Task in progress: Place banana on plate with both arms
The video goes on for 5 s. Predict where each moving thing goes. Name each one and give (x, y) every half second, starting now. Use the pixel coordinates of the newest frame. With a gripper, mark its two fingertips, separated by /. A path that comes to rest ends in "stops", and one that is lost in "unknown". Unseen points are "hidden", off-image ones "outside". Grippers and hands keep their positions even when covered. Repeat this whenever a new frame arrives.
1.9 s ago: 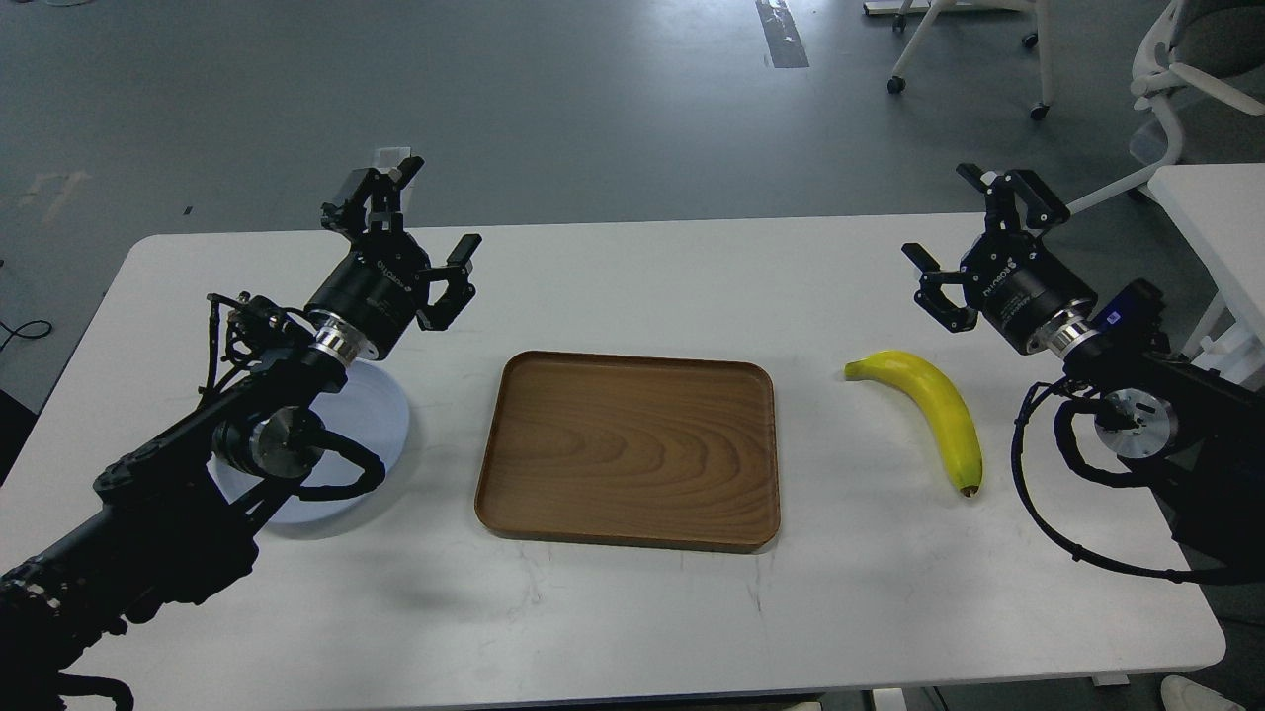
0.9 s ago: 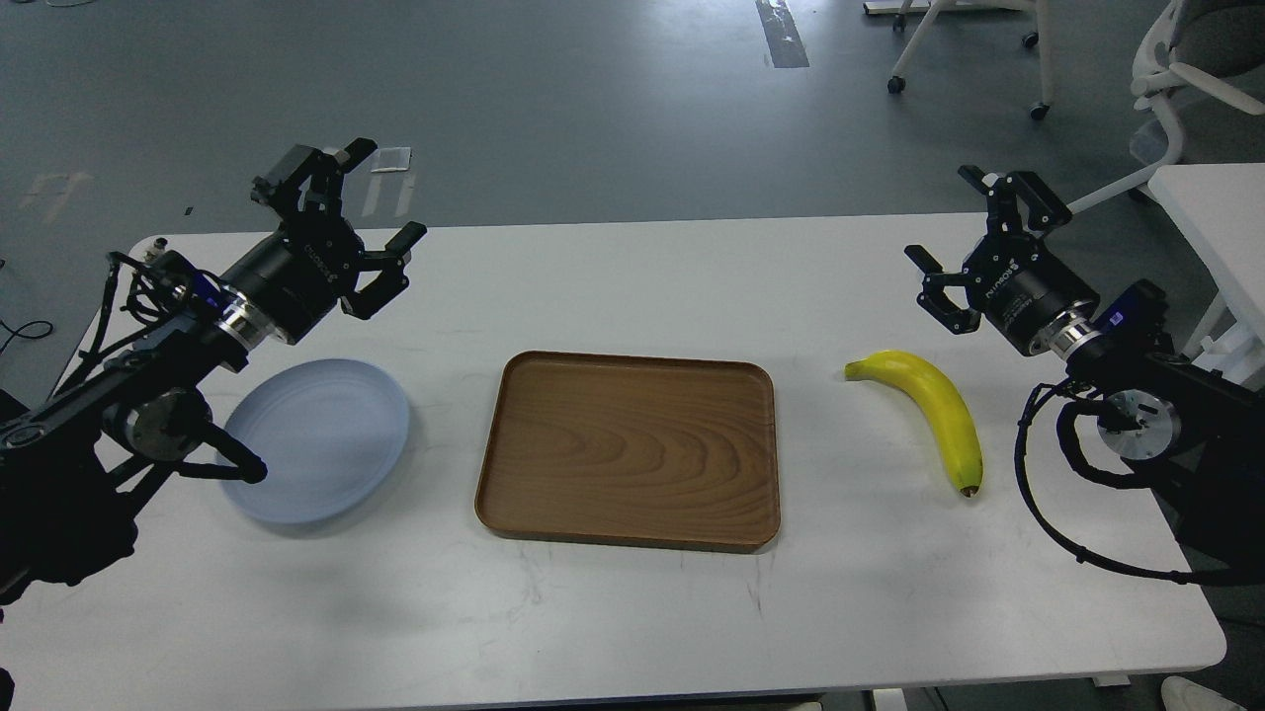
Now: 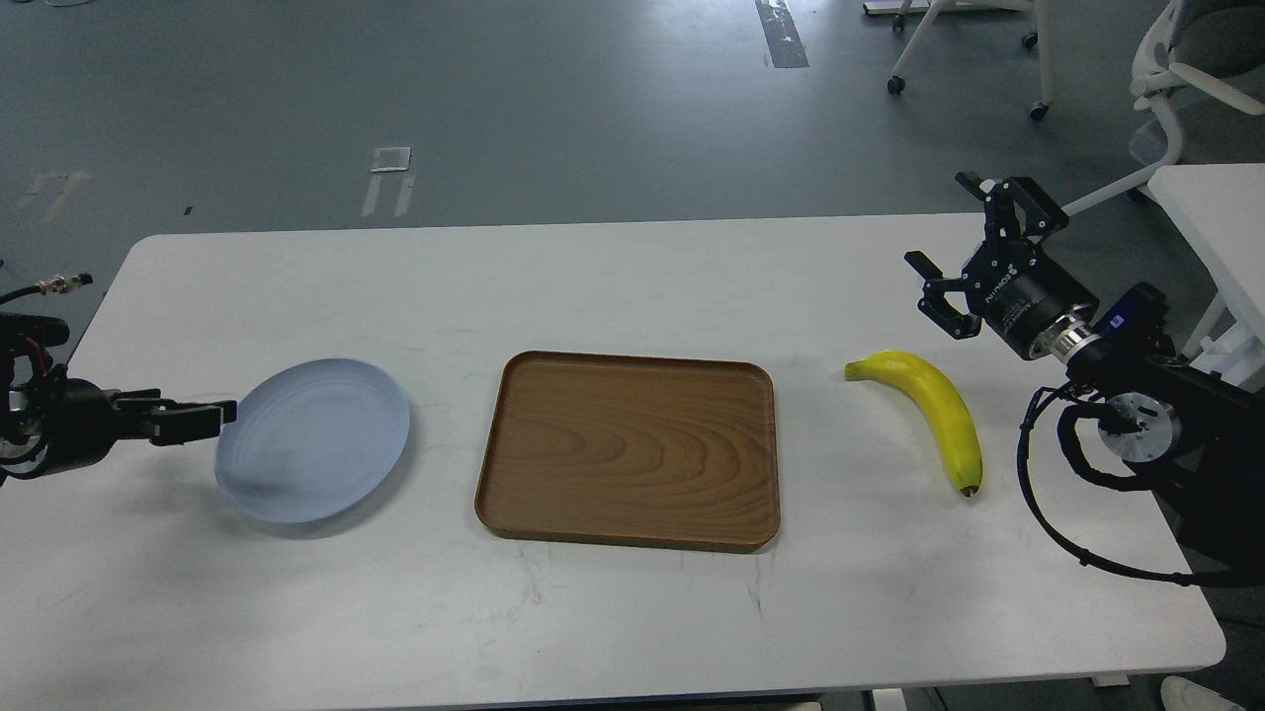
light blue plate: (312, 440) (312, 440) (312, 440) (341, 429) (414, 399) (487, 370) (600, 417) (639, 435) stops
robot's left gripper: (230, 403)/(161, 396) (247, 429)/(186, 431) (255, 431)/(210, 434) (237, 428)/(237, 428) (235, 403)/(235, 403) (397, 311)/(397, 311) (551, 354)/(551, 354) (576, 376)/(576, 376) (587, 377)/(568, 371) (602, 335)/(546, 328) (426, 14)/(461, 105)
robot's right gripper: (967, 177)/(916, 250) (966, 178)/(916, 251) (970, 184)/(920, 256) (967, 188)/(918, 260) (968, 188)/(918, 260) (974, 169)/(923, 242) (1017, 140)/(961, 216) (1020, 145)/(965, 221) (1012, 155)/(958, 230) (1032, 152)/(978, 227) (983, 185)/(986, 252)

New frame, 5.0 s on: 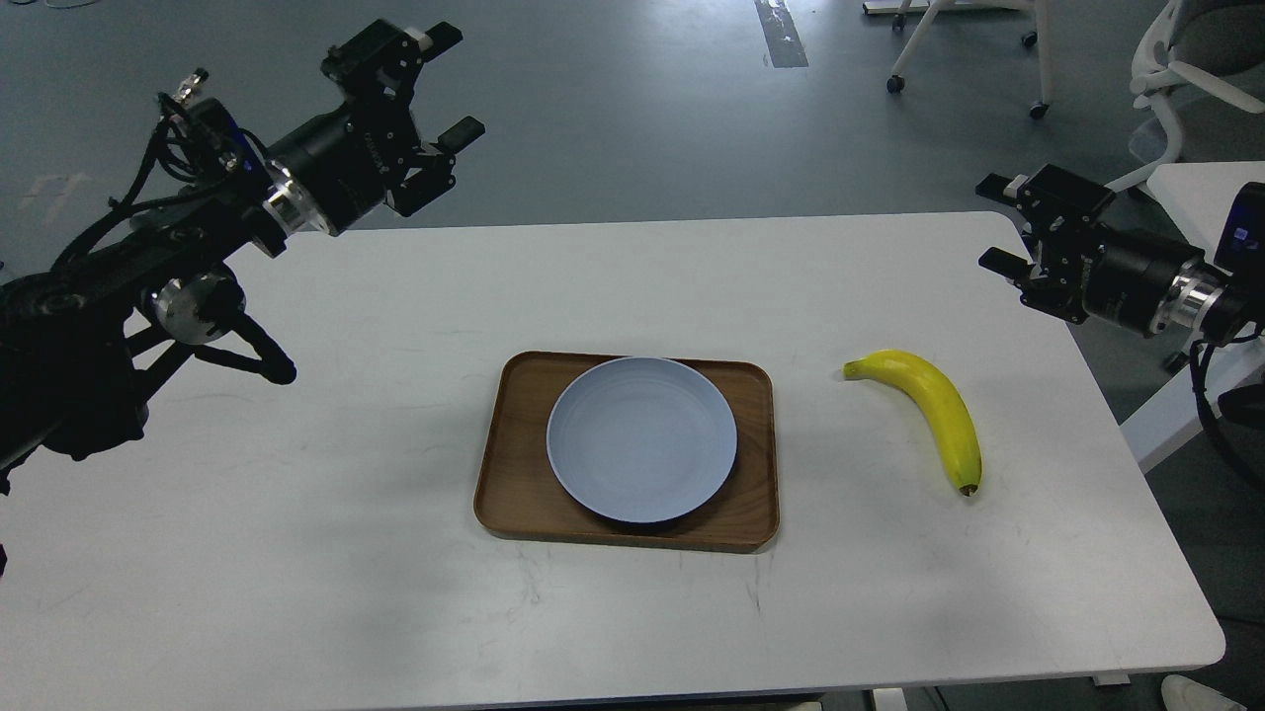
yellow banana: (931, 409) (931, 409) (931, 409) (931, 409) (933, 415) (896, 313) (705, 358) (667, 395) (660, 403) (652, 415) (650, 417)
robot's left gripper: (420, 12)/(458, 103) (376, 32)/(436, 121) (381, 39)/(440, 127) (380, 42)/(440, 130) (379, 42)/(439, 130) (373, 37)/(435, 125) stops
robot's right gripper: (979, 187)/(985, 252) (933, 323)/(996, 330) (930, 386)/(996, 381) (899, 413)/(955, 406) (934, 422)/(935, 421) (884, 319)/(887, 318) (690, 361)/(694, 359) (672, 418)/(677, 415) (664, 414)/(676, 408) (642, 422)/(697, 398) (664, 273)/(719, 288)

